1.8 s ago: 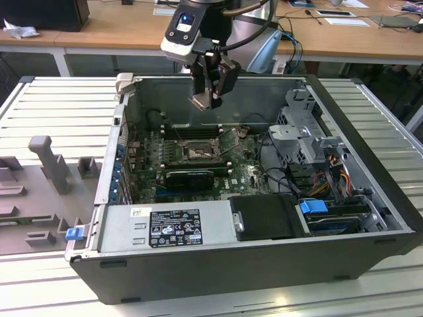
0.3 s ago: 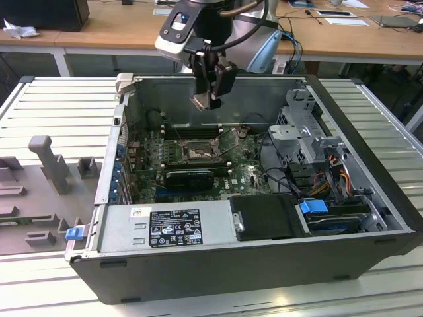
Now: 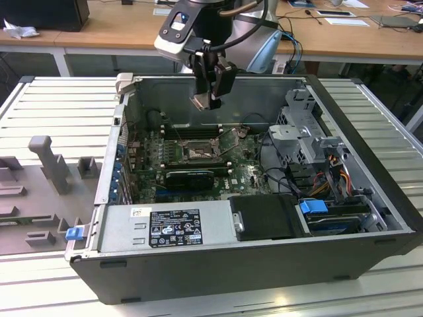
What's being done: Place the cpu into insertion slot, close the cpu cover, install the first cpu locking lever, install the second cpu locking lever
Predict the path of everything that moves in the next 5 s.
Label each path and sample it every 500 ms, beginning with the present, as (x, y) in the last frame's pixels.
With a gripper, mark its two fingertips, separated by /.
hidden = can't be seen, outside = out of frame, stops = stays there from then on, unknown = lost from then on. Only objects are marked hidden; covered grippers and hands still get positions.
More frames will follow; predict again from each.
gripper: (213, 109)/(203, 96) (213, 109)/(203, 96) (213, 112)/(203, 99) (212, 113)/(205, 100) (212, 114)/(206, 100) (211, 114)/(207, 100) (211, 115)/(207, 101) stops

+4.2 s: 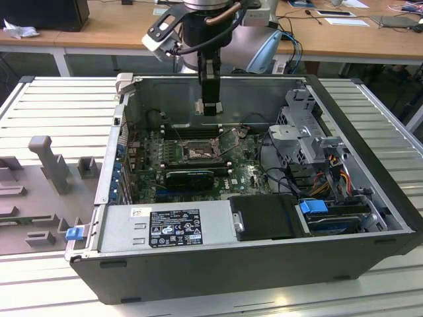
square silver CPU: (209, 107) (209, 107) (208, 108) (208, 108) (208, 109) (208, 110) (208, 113) (207, 116) (207, 118) stops
gripper: (210, 116)/(209, 102) (209, 116)/(209, 102) (209, 117)/(210, 103) (209, 117)/(210, 103) (208, 117)/(211, 103) (208, 117)/(211, 104) (207, 119)/(211, 106) (207, 125)/(209, 112) (207, 127)/(209, 113) stops

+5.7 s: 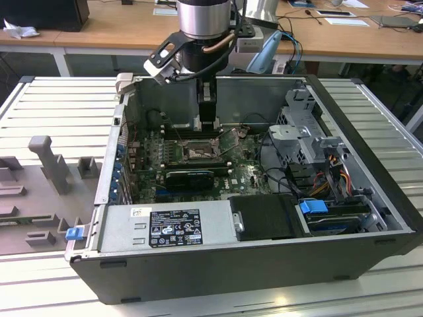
square silver CPU: (207, 124) (207, 125) (207, 128) (206, 130) (206, 132) (205, 135) (205, 137) stops
gripper: (208, 132)/(207, 118) (208, 135)/(206, 121) (208, 137)/(205, 123) (208, 139)/(205, 125) (207, 141)/(205, 127) (207, 144)/(204, 130) (206, 146)/(204, 132) (205, 147)/(204, 133) stops

